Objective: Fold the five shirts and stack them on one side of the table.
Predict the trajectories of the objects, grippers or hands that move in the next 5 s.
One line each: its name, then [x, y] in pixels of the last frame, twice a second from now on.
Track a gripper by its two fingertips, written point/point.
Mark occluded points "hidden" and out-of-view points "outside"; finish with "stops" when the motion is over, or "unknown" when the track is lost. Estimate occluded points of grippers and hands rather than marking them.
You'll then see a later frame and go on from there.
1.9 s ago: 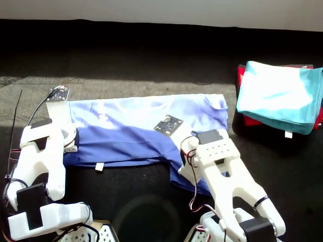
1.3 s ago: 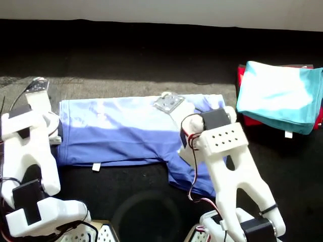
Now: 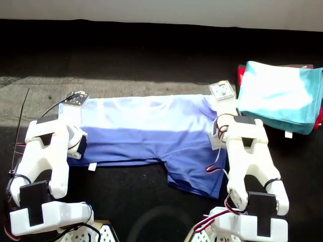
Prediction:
blue T-shirt: [148, 136] [148, 136] [148, 136] [148, 136] [148, 136] [148, 136] [148, 136] [147, 134] [145, 131] [143, 130] [143, 130]
right gripper: [216, 136]/[221, 135] [215, 135]/[219, 133] [208, 161]/[213, 157] [208, 177]/[216, 170] [202, 178]/[212, 167] [192, 185]/[201, 171] [190, 183]/[195, 175] [192, 165]/[194, 162] [192, 141]/[195, 138] [190, 122]/[193, 119] [184, 122]/[187, 119]

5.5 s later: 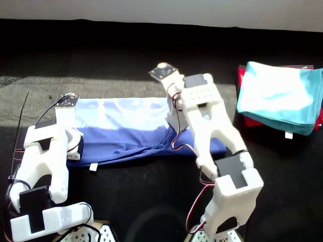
blue T-shirt: [142, 130] [142, 130] [141, 130] [141, 130] [141, 130] [141, 130] [141, 130] [114, 131] [102, 131] [117, 129] [133, 127]
left gripper: [75, 142]/[79, 142] [75, 142]/[79, 142] [75, 142]/[79, 142] [74, 142]/[79, 142] [48, 134]/[64, 131] [51, 134]/[69, 133] [59, 133]/[69, 133] [30, 125]/[35, 125] [36, 117]/[40, 117] [91, 111]/[95, 111] [146, 109]/[150, 110]
right gripper: [177, 122]/[180, 119] [169, 123]/[175, 116] [178, 122]/[189, 113] [197, 154]/[208, 147] [222, 173]/[233, 172] [223, 180]/[233, 180] [224, 183]/[233, 183] stops

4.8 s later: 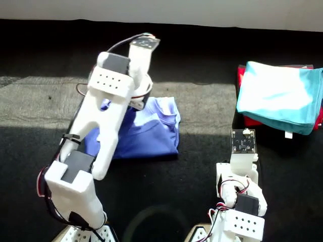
blue T-shirt: [130, 127] [137, 127] stops
left gripper: [133, 107]/[137, 108] [164, 112]/[168, 113] [145, 112]/[149, 113] [125, 112]/[130, 113] [135, 127]/[140, 129] [141, 132]/[146, 134] [132, 128]/[137, 130] [149, 140]/[153, 142] [155, 129]/[159, 132] [133, 131]/[137, 132] [159, 139]/[163, 141]

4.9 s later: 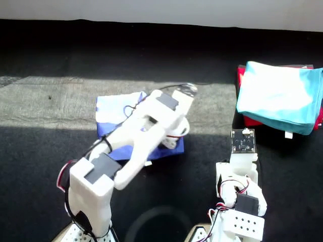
left gripper: [156, 143]/[160, 145] [169, 122]/[174, 125] [134, 117]/[142, 120] [146, 106]/[157, 110] [154, 92]/[166, 94] [163, 102]/[176, 105] [157, 92]/[170, 95] [119, 98]/[132, 101] [90, 120]/[103, 121] [66, 146]/[79, 144] [65, 154]/[77, 151]
right gripper: [224, 183]/[233, 183] [224, 183]/[233, 183] [224, 183]/[233, 183] [224, 183]/[233, 183] [224, 183]/[233, 183] [224, 183]/[233, 183] [224, 183]/[233, 183] [225, 179]/[235, 179] [203, 153]/[217, 151] [176, 122]/[194, 119] [158, 113]/[183, 112]

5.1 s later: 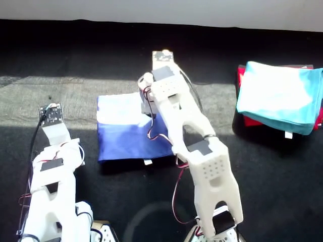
blue T-shirt: [140, 126] [140, 126] [147, 126] [230, 75] [265, 75] [280, 86] [283, 89] [284, 90] stops
right gripper: [154, 113]/[182, 112] [155, 117]/[179, 115] [169, 114]/[174, 113] [229, 68]/[234, 68] [282, 70]/[287, 71] [306, 86]/[311, 87] [311, 92]/[318, 94] [311, 93]/[321, 95] [305, 86]/[316, 88] [299, 80]/[312, 82] [278, 73]/[292, 74]

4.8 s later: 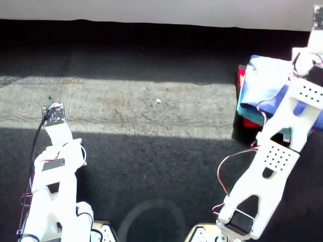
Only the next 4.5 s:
left gripper: [68, 155]/[80, 152] [68, 155]/[80, 152] [68, 155]/[80, 152] [68, 155]/[80, 152] [68, 155]/[80, 152] [68, 155]/[80, 152] [63, 143]/[73, 141] [62, 140]/[69, 138] [66, 155]/[72, 154] [70, 174]/[75, 173]
right gripper: [295, 76]/[309, 78] [259, 76]/[273, 74] [245, 105]/[258, 100] [250, 91]/[262, 85] [294, 112]/[305, 106] [301, 119]/[312, 114] [279, 117]/[290, 116] [253, 132]/[264, 133] [231, 164]/[241, 164] [223, 178]/[233, 179]

